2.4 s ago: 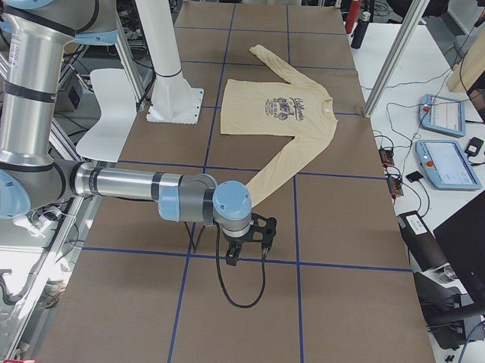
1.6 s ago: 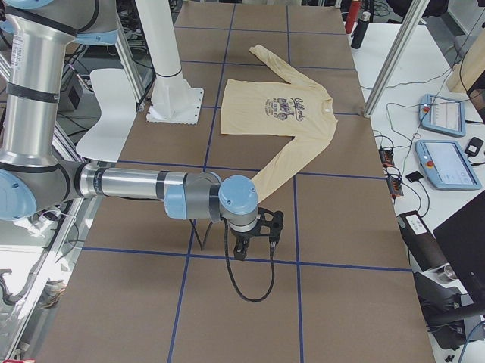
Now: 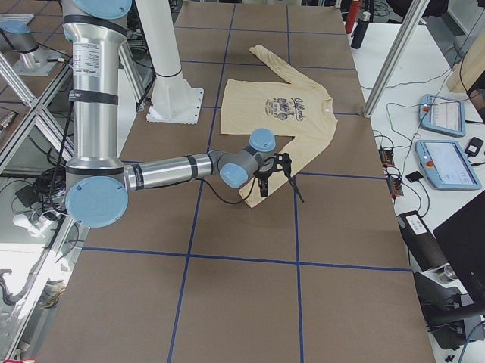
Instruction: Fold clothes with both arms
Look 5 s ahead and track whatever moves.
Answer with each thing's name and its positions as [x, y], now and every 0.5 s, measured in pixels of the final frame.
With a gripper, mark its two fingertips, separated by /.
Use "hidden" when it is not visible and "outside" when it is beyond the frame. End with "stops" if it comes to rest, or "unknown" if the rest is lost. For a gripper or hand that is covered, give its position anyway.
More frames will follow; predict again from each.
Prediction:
pale yellow long-sleeve shirt: [282, 116] [282, 116] [282, 116] [282, 116] [282, 116] [283, 115] [283, 114] [284, 112] [284, 108] stops
robot's right gripper: [261, 175]/[263, 194] [253, 184]/[254, 203] [250, 190]/[250, 208] [249, 192]/[249, 210] [249, 194]/[249, 203] [254, 187]/[254, 188] [267, 160]/[267, 160] [283, 119]/[283, 120] [295, 82]/[295, 83] [303, 68]/[303, 68] [297, 79]/[297, 79]

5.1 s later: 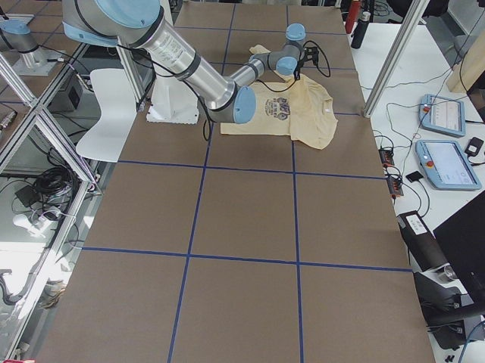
robot's left gripper: outside outside outside outside/[287, 0] [283, 12]/[285, 17] [268, 29]/[272, 34] [259, 39]/[262, 45] [256, 41]/[259, 48] [257, 43]/[259, 49] stops
robot's right gripper: [296, 79]/[296, 79] [299, 75]/[299, 77] [299, 67]/[300, 79] [296, 73]/[296, 86] [289, 92]/[290, 105] [282, 115]/[284, 129] [279, 121]/[281, 135] stops

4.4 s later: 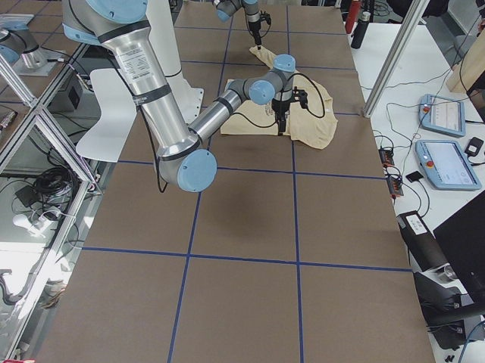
robot's left gripper: [256, 44]/[258, 49] [256, 45]/[258, 50] [257, 48]/[257, 48] [256, 46]/[256, 46] [265, 39]/[265, 39] [285, 33]/[285, 33] [291, 34]/[291, 34] [283, 63]/[283, 63] [289, 82]/[289, 82] [286, 98]/[286, 98] [276, 112]/[276, 112]
robot's right gripper: [277, 121]/[280, 135] [277, 121]/[280, 135] [277, 121]/[280, 135] [276, 122]/[279, 137] [270, 132]/[272, 147] [267, 135]/[269, 150] [267, 137]/[269, 152] stops

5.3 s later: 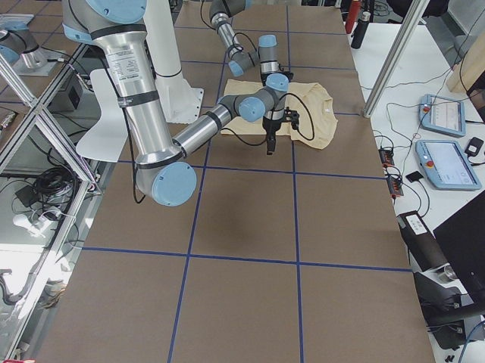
robot's left gripper: [273, 114]/[273, 114] [269, 112]/[274, 113] [265, 102]/[271, 103] [259, 83]/[263, 86] [255, 67]/[257, 71] [255, 66]/[257, 70] [255, 66]/[257, 70] [255, 66]/[257, 70] [255, 66]/[257, 71] [249, 65]/[252, 70] [233, 72]/[236, 79]
robot's right gripper: [268, 140]/[269, 154] [267, 139]/[268, 154] [265, 132]/[265, 147] [252, 123]/[251, 138] [236, 121]/[233, 134] [229, 122]/[226, 135] [226, 126]/[224, 137] [225, 128]/[224, 135] [223, 131]/[223, 132] [224, 127]/[224, 127] [224, 124]/[224, 125]

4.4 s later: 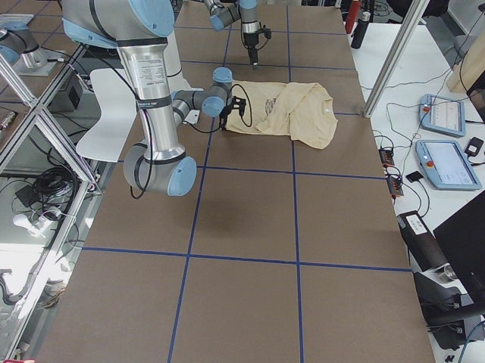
pale yellow long-sleeve shirt: [286, 111] [286, 111] [286, 111] [286, 111] [286, 111] [286, 111] [286, 111] [286, 111] [284, 111] [277, 112] [271, 112]
robot's left gripper: [251, 65]/[254, 70] [236, 70]/[239, 77] [225, 76]/[228, 84] [226, 77]/[228, 84] [229, 76]/[231, 83] [229, 78]/[231, 83] [228, 79]/[230, 83] [228, 81]/[228, 82] [228, 77]/[228, 77] [222, 76]/[222, 76] [211, 73]/[211, 74]
robot's right gripper: [224, 128]/[224, 128] [224, 124]/[224, 125] [224, 124]/[224, 124] [225, 124]/[225, 124] [225, 124]/[225, 124] [225, 124]/[225, 124] [226, 124]/[226, 125] [227, 125]/[227, 125] [225, 124]/[225, 124] [215, 124]/[215, 124] [207, 122]/[207, 123]

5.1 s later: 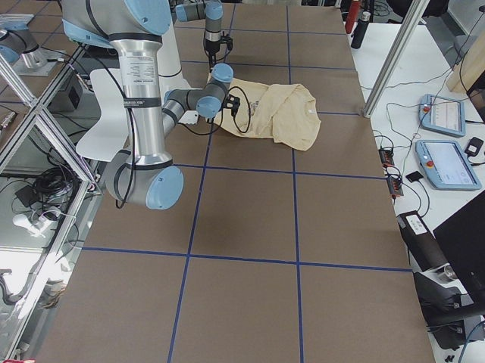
pale yellow long-sleeve shirt: [270, 112] [276, 111] [282, 111] [288, 111] [290, 112] stops
robot's left gripper: [212, 72]/[212, 73] [230, 65]/[231, 65] [254, 54]/[254, 54] [281, 59]/[281, 59] [297, 66]/[297, 66] [300, 72]/[300, 72] [298, 78]/[298, 78] [297, 80]/[297, 80] [298, 79]/[299, 79] stops
robot's right gripper: [210, 122]/[210, 122] [235, 118]/[235, 118] [271, 109]/[271, 109] [295, 116]/[295, 116] [301, 124]/[300, 125] [303, 129]/[302, 129] [302, 129]/[302, 129] [301, 130]/[301, 130] [304, 131]/[303, 131] stops

